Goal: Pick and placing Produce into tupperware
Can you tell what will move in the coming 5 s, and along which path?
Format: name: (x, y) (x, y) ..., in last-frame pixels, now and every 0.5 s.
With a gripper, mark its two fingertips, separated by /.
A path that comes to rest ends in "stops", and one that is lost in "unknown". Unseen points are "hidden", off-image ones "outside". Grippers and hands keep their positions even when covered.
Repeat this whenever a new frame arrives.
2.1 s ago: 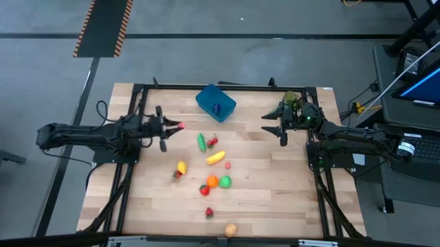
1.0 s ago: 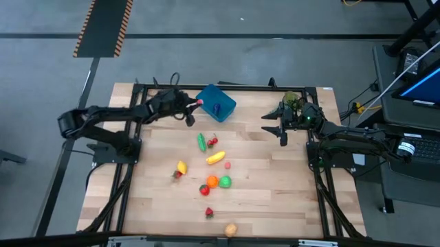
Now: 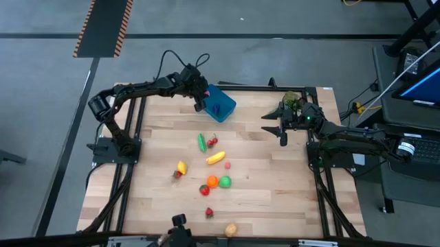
robot's left gripper: (207, 93)/(208, 95) (209, 94)/(210, 96) (208, 95)/(208, 97) (207, 97)/(208, 99) (206, 94)/(207, 99) (208, 93)/(210, 99) (204, 97)/(205, 102) (191, 110)/(192, 115) (181, 120)/(182, 126) (181, 131)/(181, 136) (181, 133)/(181, 138)
robot's right gripper: (261, 127)/(261, 118) (261, 127)/(261, 118) (261, 127)/(261, 118) (261, 127)/(261, 118) (261, 128)/(261, 118) (261, 128)/(261, 118) (261, 129)/(261, 119) (259, 133)/(258, 123) (257, 145)/(257, 135) (249, 155)/(248, 145) (236, 161)/(235, 151)

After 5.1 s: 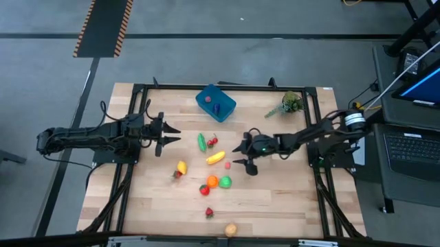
small pink toy fruit: (228, 165) (228, 165) (228, 165) (228, 165) (228, 166) (228, 164) (238, 154) (250, 142) (262, 133) (267, 132) (266, 134)
robot's right gripper: (233, 163)/(232, 153) (229, 171)/(228, 162) (229, 171)/(228, 162) (228, 171)/(227, 162) (227, 170)/(227, 165) (227, 167)/(227, 164) (235, 158)/(234, 155) (250, 144)/(250, 140) (263, 134)/(264, 131) (266, 133)/(266, 130) (267, 140)/(266, 136)

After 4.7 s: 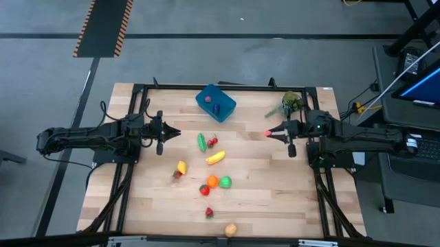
small pink toy fruit: (267, 133) (265, 134) (250, 124) (234, 115) (224, 108) (219, 103) (219, 101) (224, 100) (225, 103) (224, 108) (223, 108)
robot's right gripper: (267, 137)/(267, 133) (265, 136)/(264, 133) (254, 125)/(254, 121) (234, 117)/(233, 114) (223, 111)/(222, 108) (219, 105)/(218, 102) (218, 101)/(218, 99) (225, 102)/(225, 99) stops

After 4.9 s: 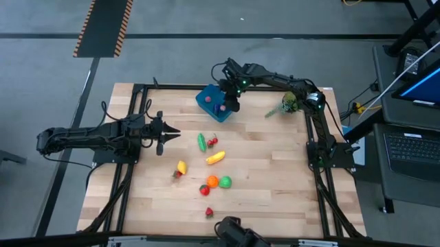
robot's left gripper: (181, 132)/(181, 135) (181, 131)/(181, 134) (181, 128)/(181, 131) (178, 121)/(181, 132) (178, 120)/(181, 131) (178, 119)/(181, 132) (177, 119)/(181, 135) (180, 124)/(182, 142) (183, 127)/(183, 146) (189, 135)/(187, 153) (188, 138)/(186, 156)
robot's right gripper: (224, 105)/(224, 100) (233, 100)/(234, 96) (240, 113)/(240, 108) (240, 113)/(240, 109) (240, 114)/(240, 109) (239, 117)/(239, 112) stops

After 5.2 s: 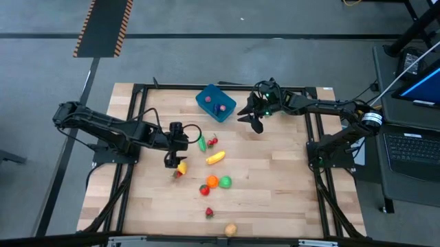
robot's left gripper: (188, 138)/(187, 156) (189, 148)/(184, 166) (186, 153)/(178, 169) (187, 155)/(177, 168) (190, 158)/(178, 170) (191, 159)/(180, 172) (191, 160)/(182, 176) (188, 159)/(185, 176) (187, 158)/(186, 175) (184, 158)/(188, 174) (181, 160)/(190, 173)
robot's right gripper: (238, 120)/(238, 115) (238, 120)/(238, 115) (237, 124)/(237, 118) (235, 128)/(234, 123) (234, 130)/(233, 125) stops

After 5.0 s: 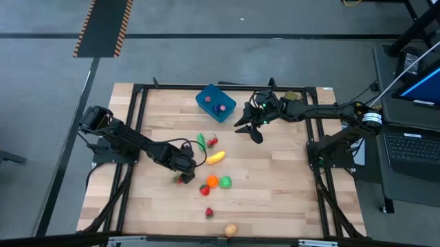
robot's left gripper: (181, 160)/(190, 173) (177, 161)/(187, 172) (178, 161)/(189, 171) (178, 161)/(187, 170) (179, 161)/(187, 169) (179, 163)/(186, 169) (179, 163)/(185, 170) (180, 162)/(185, 169) (193, 155)/(197, 163) (195, 146)/(197, 155) (190, 130)/(194, 139)

